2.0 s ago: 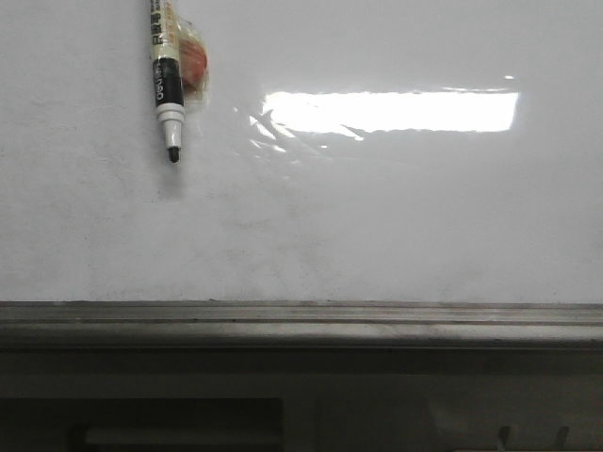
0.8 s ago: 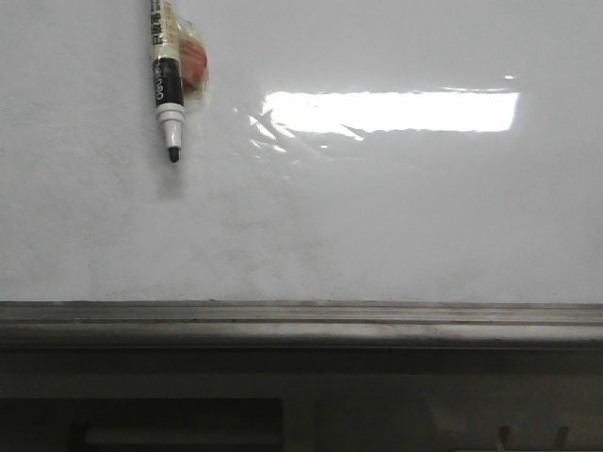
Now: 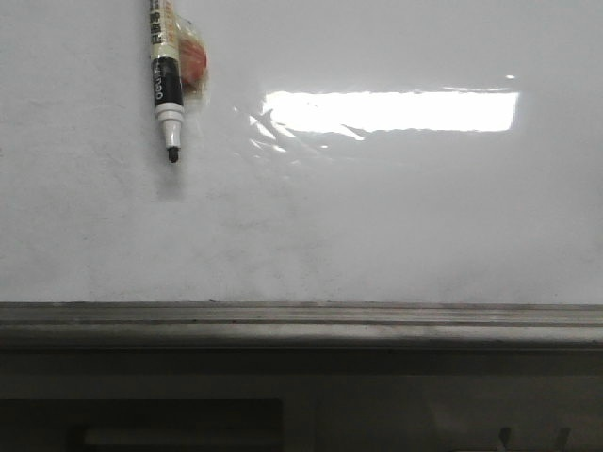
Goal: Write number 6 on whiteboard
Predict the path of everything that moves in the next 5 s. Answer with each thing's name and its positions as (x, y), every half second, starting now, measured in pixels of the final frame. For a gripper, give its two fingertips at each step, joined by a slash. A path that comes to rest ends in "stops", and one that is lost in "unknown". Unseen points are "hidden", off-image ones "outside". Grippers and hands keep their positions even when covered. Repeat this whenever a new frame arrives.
black whiteboard marker with taped red magnet: (170, 62) (170, 62) (170, 62) (171, 59) (173, 55) (196, 35) (235, 60) (268, 75) (278, 52) (314, 16) (458, 0)
left gripper: outside outside (75, 66)/(18, 112) (127, 79)/(84, 106) (178, 92)/(150, 100) (203, 89)/(180, 91) (225, 134)/(202, 129) (244, 164)/(220, 156) (252, 133)/(227, 129) (268, 90)/(236, 89) outside
right gripper: outside outside outside outside outside outside outside (291, 3)/(326, 36) (285, 15)/(325, 38) outside outside

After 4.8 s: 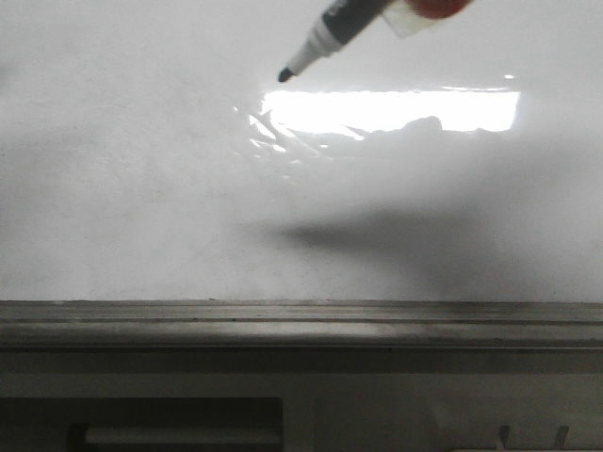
black whiteboard marker with taped red magnet: (415, 0) (523, 0) (468, 90) (467, 45) (444, 52) (409, 31) (390, 15) (393, 20) (337, 7) (227, 24) (170, 47)
left gripper: outside outside outside outside outside (339, 75)/(300, 85) (361, 98)/(315, 93) (371, 117)/(328, 103) (334, 67)/(299, 63) (242, 73)/(211, 76) (195, 95)/(167, 101)
right gripper: outside outside (451, 99)/(471, 108) (486, 17)/(511, 26) (463, 20)/(492, 31) outside outside outside (429, 0)/(464, 21) (483, 50)/(523, 80) (524, 87)/(566, 125)

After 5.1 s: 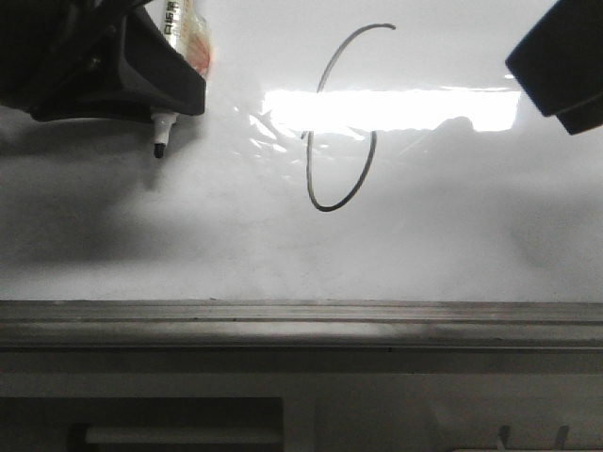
left gripper: (202, 97)/(174, 103) (248, 71)/(155, 105) outside outside outside outside outside outside outside outside outside

